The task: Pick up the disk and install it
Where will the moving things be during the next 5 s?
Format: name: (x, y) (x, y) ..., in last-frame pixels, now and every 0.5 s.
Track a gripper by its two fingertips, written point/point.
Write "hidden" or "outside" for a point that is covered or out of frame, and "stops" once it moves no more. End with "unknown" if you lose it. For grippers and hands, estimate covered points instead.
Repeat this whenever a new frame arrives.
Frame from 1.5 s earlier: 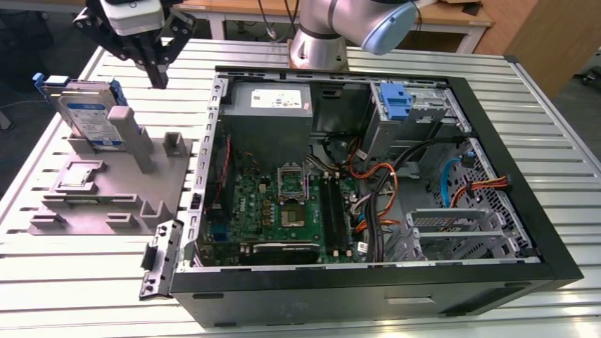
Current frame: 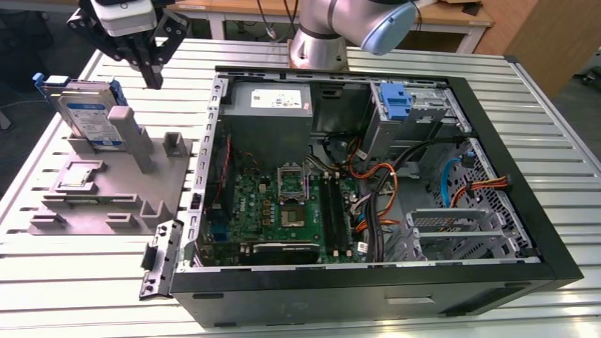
gripper: (158, 85)/(158, 85) (157, 85)/(157, 85) (155, 85)/(155, 85) (153, 85)/(153, 85) (151, 86)/(150, 86) (148, 86)/(148, 86) (145, 86)/(145, 86) stops

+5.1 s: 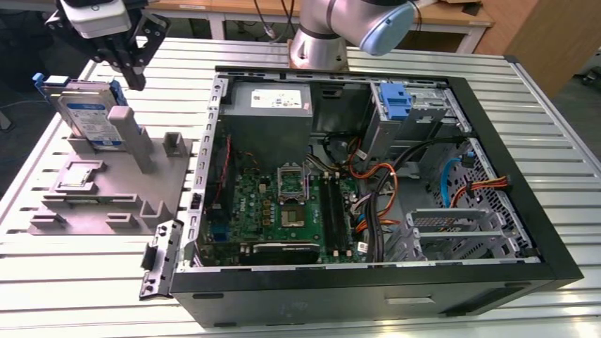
gripper: (141, 86)/(141, 86) (140, 86)/(140, 86) (139, 86)/(139, 86) (138, 86)/(138, 86) (137, 86)/(136, 86) (135, 86)/(135, 86) (134, 86)/(133, 86) (132, 87)/(132, 86) (130, 87)/(130, 87) stops

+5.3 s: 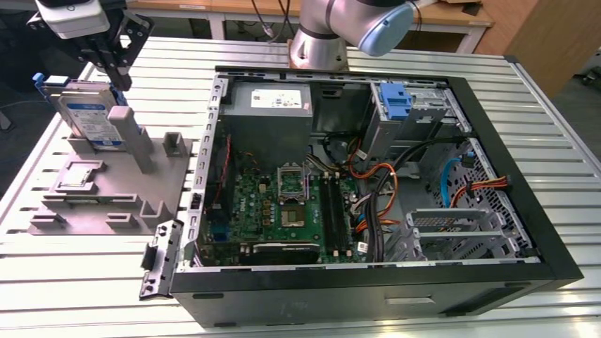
gripper: (127, 87)/(126, 87) (127, 87)/(126, 87) (127, 85)/(127, 85) (123, 82)/(123, 82) (114, 79)/(114, 79) (109, 79)/(109, 79) (108, 79)/(108, 79) (107, 79)/(106, 79) (105, 79)/(105, 79) (102, 79)/(102, 79) (100, 79)/(99, 79)

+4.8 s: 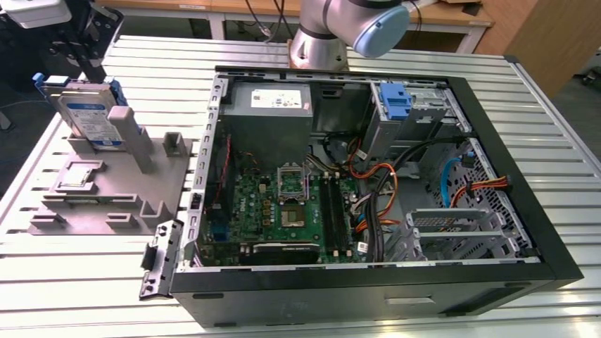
gripper: (101, 79)/(101, 79) (97, 79)/(97, 79) (95, 79)/(95, 79) (88, 78)/(88, 78) (79, 77)/(79, 77) (73, 77)/(73, 77) (73, 77)/(72, 77) (73, 77)/(72, 77) (72, 77)/(72, 77) (76, 73)/(76, 73) (76, 71)/(75, 71)

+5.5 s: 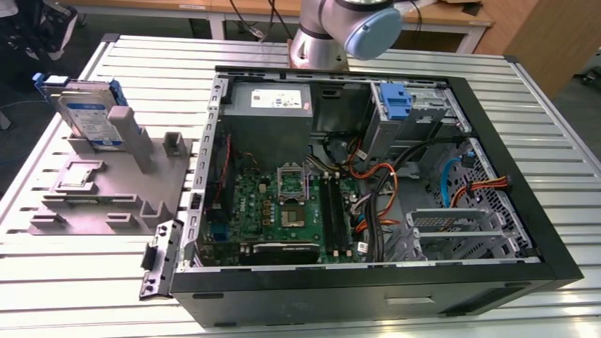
gripper: (63, 72)/(62, 72) (52, 69)/(52, 69) stops

